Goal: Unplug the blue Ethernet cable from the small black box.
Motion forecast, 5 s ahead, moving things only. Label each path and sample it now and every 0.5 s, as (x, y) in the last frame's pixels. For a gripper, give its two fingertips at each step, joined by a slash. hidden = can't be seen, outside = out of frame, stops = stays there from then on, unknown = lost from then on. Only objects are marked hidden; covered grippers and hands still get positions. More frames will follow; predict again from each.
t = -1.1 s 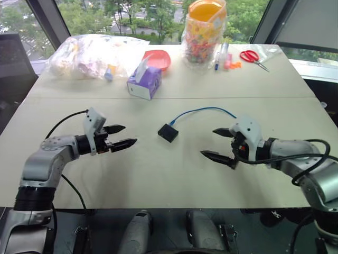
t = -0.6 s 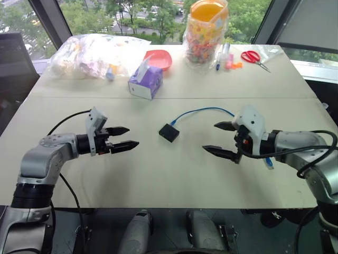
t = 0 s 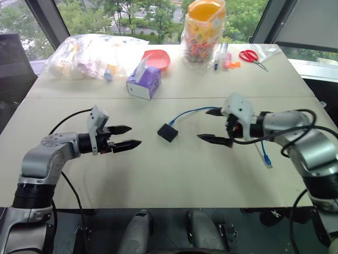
small black box: (168, 133) (167, 133) (162, 134) (152, 134) (150, 129) (158, 120) (161, 119) (156, 124) (153, 132) (153, 135) (153, 136)
blue Ethernet cable: (229, 123) (227, 123) (223, 123) (217, 122) (217, 121) (223, 118) (224, 117) (223, 122) (223, 129) (223, 133) (223, 133)
left gripper: (132, 128)/(142, 142) (135, 129)/(145, 143) (136, 132)/(147, 146) (134, 133)/(146, 147) (138, 128)/(149, 142) (150, 118)/(159, 130) (160, 115)/(165, 125) (159, 123)/(160, 128) (156, 130)/(156, 136) (156, 132)/(155, 140) (156, 133)/(156, 140)
right gripper: (205, 112)/(196, 135) (184, 111)/(181, 134) (171, 112)/(172, 133) (161, 121)/(162, 132) (160, 123)/(161, 126) (170, 110)/(171, 115) (173, 108)/(174, 113) (176, 108)/(173, 123) (178, 116)/(171, 133) (172, 126)/(167, 136) (167, 128)/(164, 136)

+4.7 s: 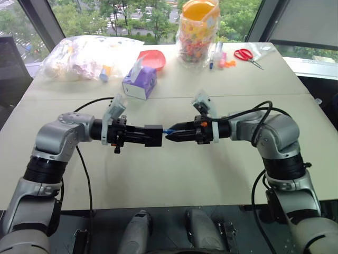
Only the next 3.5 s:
small black box: (153, 135) (154, 136) (153, 136) (154, 138) (160, 133) (167, 129) (167, 128) (168, 126)
blue Ethernet cable: (223, 133) (223, 133) (223, 133) (224, 133) (238, 127) (247, 123) stops
left gripper: (156, 132)/(155, 140) (156, 133)/(156, 140) (156, 133)/(155, 140) (156, 134)/(156, 142) (162, 130)/(162, 138) (166, 126)/(169, 134) (159, 123)/(168, 136) (145, 121)/(157, 137)
right gripper: (168, 129)/(165, 137) (166, 128)/(164, 135) (166, 130)/(165, 134) (167, 131)/(166, 135) (187, 117)/(188, 122) (200, 109)/(201, 116) (209, 115)/(199, 126) (212, 125)/(196, 139)

